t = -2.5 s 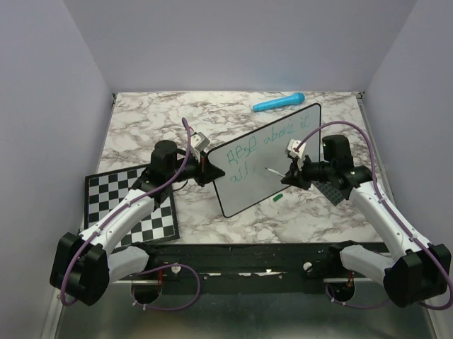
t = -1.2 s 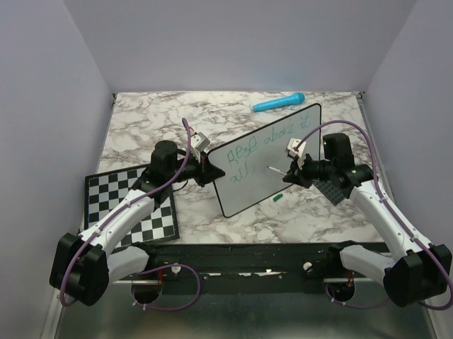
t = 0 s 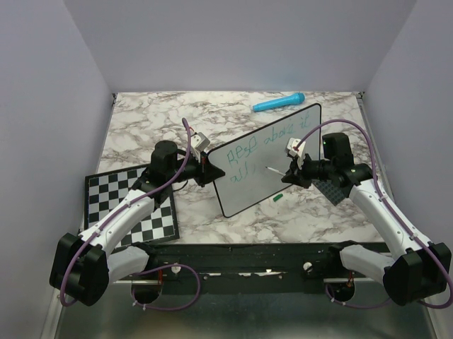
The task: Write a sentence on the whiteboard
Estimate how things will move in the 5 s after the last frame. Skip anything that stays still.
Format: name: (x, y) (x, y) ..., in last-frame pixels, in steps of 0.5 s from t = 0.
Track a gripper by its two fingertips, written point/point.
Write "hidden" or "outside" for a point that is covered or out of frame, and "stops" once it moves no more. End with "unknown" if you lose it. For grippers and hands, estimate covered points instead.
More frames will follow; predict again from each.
white marker pen: (280, 173) (280, 172) (281, 170) (281, 164) (281, 162) (281, 164) (280, 167) stops
robot's right gripper: (283, 177)/(283, 177) (283, 177)/(283, 177) (283, 174)/(283, 174) (282, 169)/(282, 168) (285, 167)/(285, 166) (283, 168)/(283, 168) (283, 169)/(283, 169) (282, 172)/(282, 172) stops

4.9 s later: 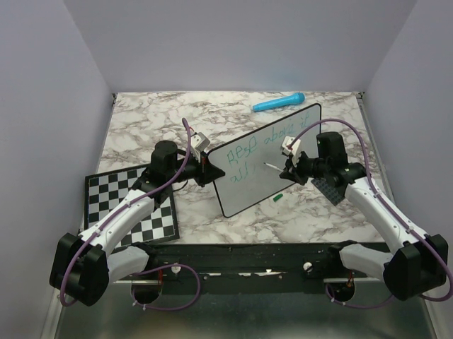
white marker pen: (278, 169) (278, 170) (279, 169) (279, 169) (276, 173) (281, 169) (283, 167) (284, 167) (284, 167) (283, 164) (287, 161)
robot's right gripper: (281, 174)/(281, 173) (280, 175)/(280, 175) (282, 173)/(282, 172) (281, 173)/(281, 173) (279, 177)/(279, 177) (284, 174)/(284, 173) (286, 168)/(286, 167) (288, 169)/(289, 168) (286, 174)/(286, 173) (286, 168)/(286, 167) (289, 165)/(290, 164)

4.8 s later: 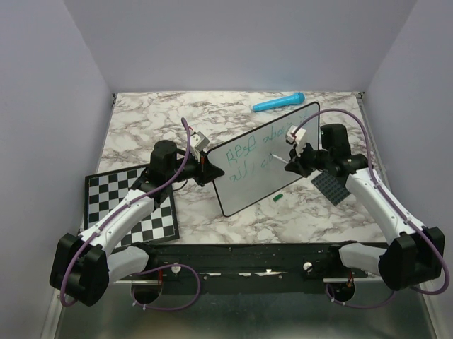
white marker pen: (284, 161) (292, 161) (293, 162) (290, 164) (289, 162) (289, 162) (290, 164) (291, 160) (293, 159) (295, 160) (296, 156)
robot's right gripper: (286, 166)/(287, 165) (297, 165)/(298, 165) (296, 167)/(296, 167) (294, 168)/(294, 168) (291, 167)/(292, 167) (291, 167)/(291, 167) (293, 169)/(293, 169) (296, 161)/(296, 161) (296, 168)/(297, 167) (299, 161)/(300, 161) (299, 161)/(299, 161)

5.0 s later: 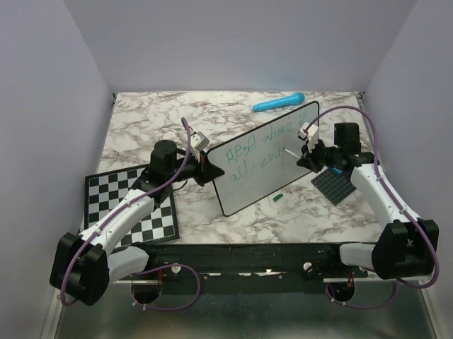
white marker pen: (296, 156) (297, 155) (299, 153) (301, 153) (299, 156) (303, 153) (304, 150) (303, 156) (308, 153) stops
robot's right gripper: (299, 161)/(299, 161) (299, 166)/(299, 166) (302, 158)/(303, 158) (305, 158)/(305, 158) (302, 161)/(303, 161) (304, 162)/(305, 162) (307, 156)/(307, 155) (306, 162)/(306, 161) (310, 158)/(311, 157) stops

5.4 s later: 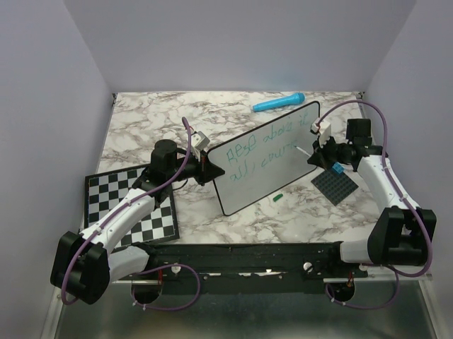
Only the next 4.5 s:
white marker pen: (307, 154) (308, 151) (307, 157) (306, 162) (307, 155) (310, 150) (314, 147) (315, 144) (312, 148) (313, 151)
robot's right gripper: (310, 160)/(310, 159) (310, 155)/(311, 155) (310, 161)/(310, 161) (309, 168)/(309, 167) (308, 161)/(309, 160) (313, 155)/(313, 154) (316, 155)/(316, 154) (318, 149)/(318, 148) (313, 152)/(314, 152) (313, 160)/(314, 160)

